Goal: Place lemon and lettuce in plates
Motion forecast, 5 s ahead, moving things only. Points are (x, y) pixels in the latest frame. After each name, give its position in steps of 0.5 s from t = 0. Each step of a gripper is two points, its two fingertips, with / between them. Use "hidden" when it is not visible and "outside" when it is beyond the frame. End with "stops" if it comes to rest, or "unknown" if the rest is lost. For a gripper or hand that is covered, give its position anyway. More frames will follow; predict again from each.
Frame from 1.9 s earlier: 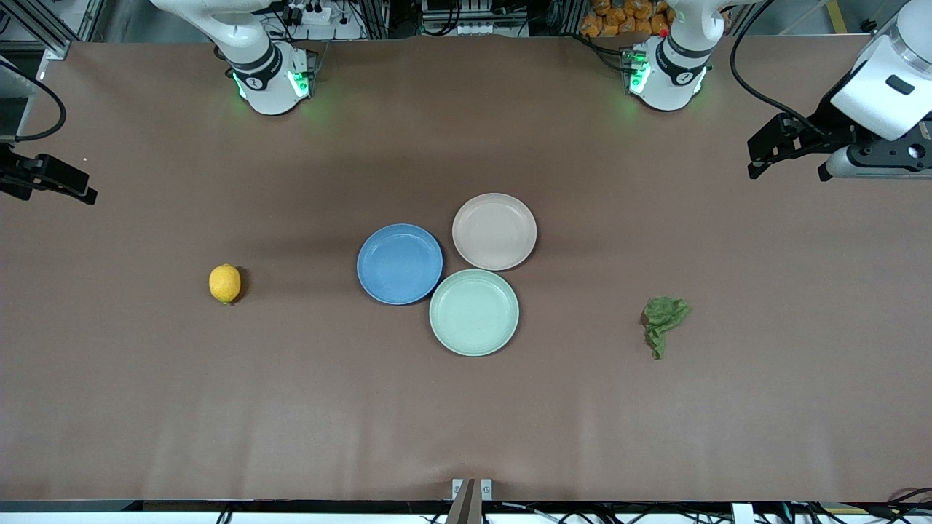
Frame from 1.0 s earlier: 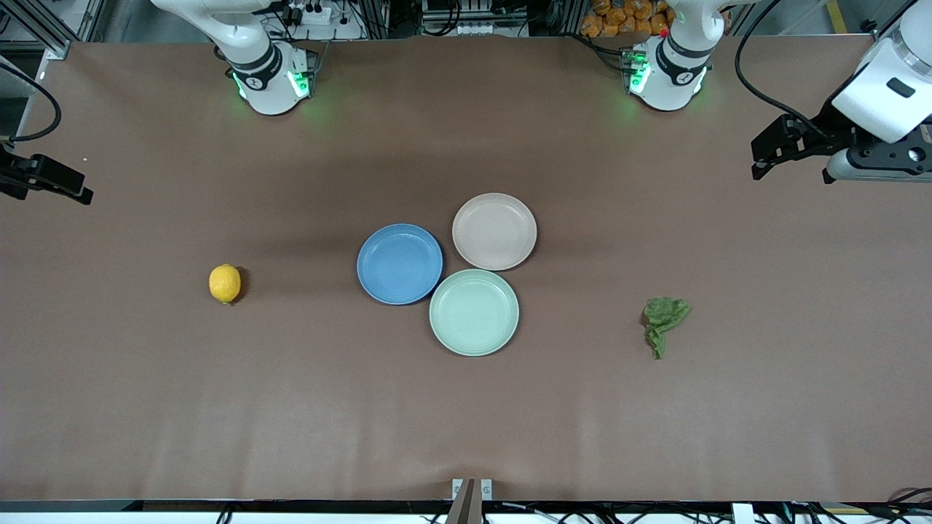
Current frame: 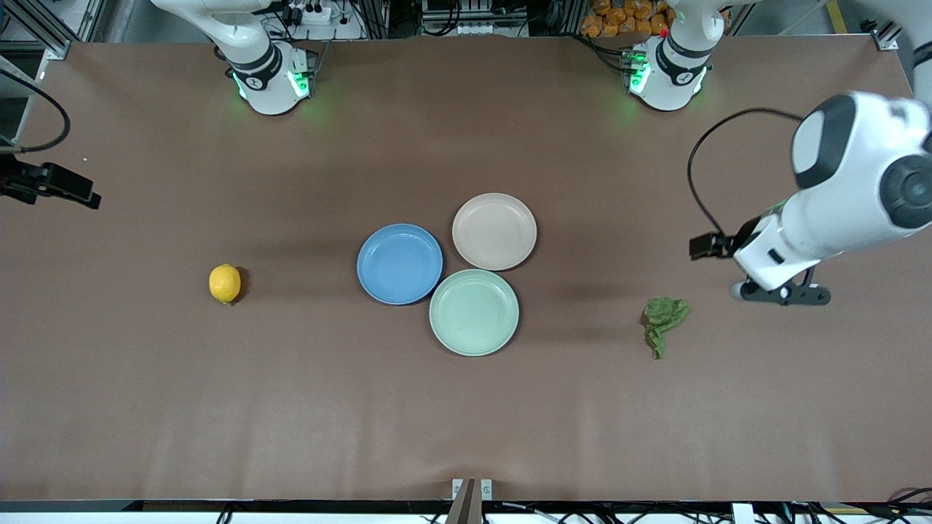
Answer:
green lettuce leaf: (664, 323) (664, 323) (664, 323) (664, 323) (664, 323) (664, 323) (664, 325) (663, 326) (647, 317) (600, 288) (551, 256)
robot's left gripper: (695, 257)/(744, 260) (669, 299)/(713, 303) (654, 318)/(695, 326) (636, 318)/(675, 329) (637, 316)/(675, 329) (639, 316)/(676, 329) (640, 316)/(670, 327) (656, 327)/(658, 327) (636, 325)/(639, 326) (584, 288)/(586, 288) (524, 250)/(526, 250)
robot's right gripper: (40, 200)/(98, 204) (92, 240)/(144, 243) (128, 262)/(174, 264) (157, 273)/(200, 272) (181, 274)/(221, 273) (194, 282)/(232, 282) (202, 285)/(239, 284) (207, 286)/(243, 286) (214, 287)/(242, 287) (220, 288)/(243, 287) (234, 290)/(257, 288)

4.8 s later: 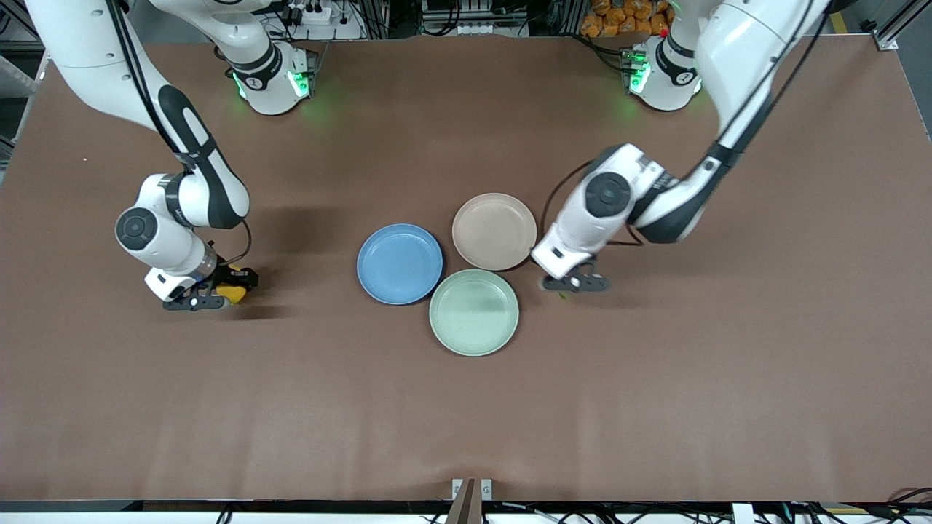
yellow lemon: (230, 285) (252, 288) (289, 287) (341, 276) (377, 266) (399, 264) stops
green lettuce leaf: (568, 268) (532, 242) (508, 229) stops
robot's left gripper: (550, 268)/(552, 268) (508, 235)/(510, 235) (491, 225)/(507, 224) (498, 233)/(535, 226) (551, 281)/(590, 273) (614, 306)/(654, 299) (646, 303)/(687, 301) (682, 288)/(726, 292) (706, 266)/(754, 269) (728, 234)/(784, 237) (757, 196)/(820, 200)
robot's right gripper: (226, 289)/(249, 288) (244, 293)/(267, 289) (281, 292)/(304, 289) (337, 275)/(362, 275) (364, 266)/(387, 268) (392, 265)/(414, 267) (394, 266)/(417, 268) (387, 266)/(423, 269) (387, 275)/(424, 278) (355, 292)/(395, 297) (294, 309)/(337, 310)

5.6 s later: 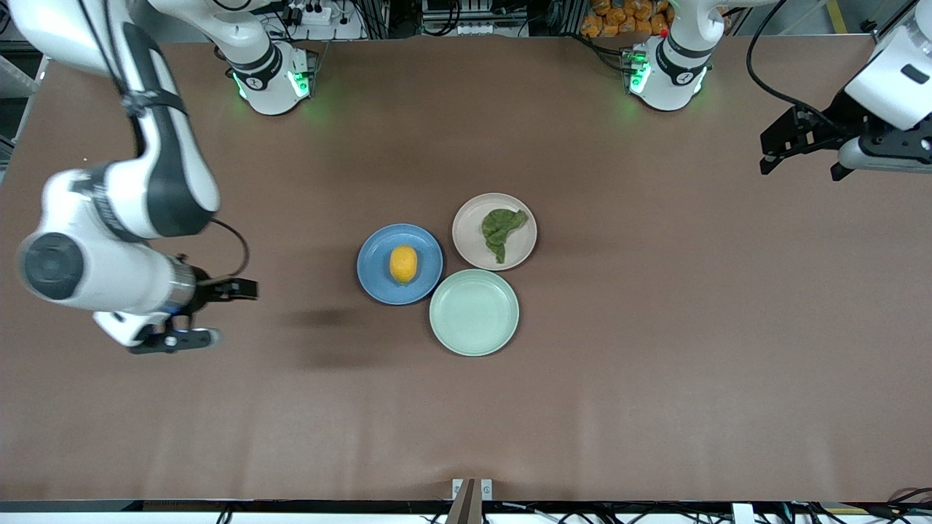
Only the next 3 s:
robot's left gripper: (765, 170)/(830, 175) (756, 165)/(822, 171) (749, 162)/(815, 170) stops
robot's right gripper: (204, 300)/(252, 294) (140, 276)/(191, 270) (105, 235)/(160, 229) (53, 203)/(112, 201) (41, 191)/(100, 193) stops

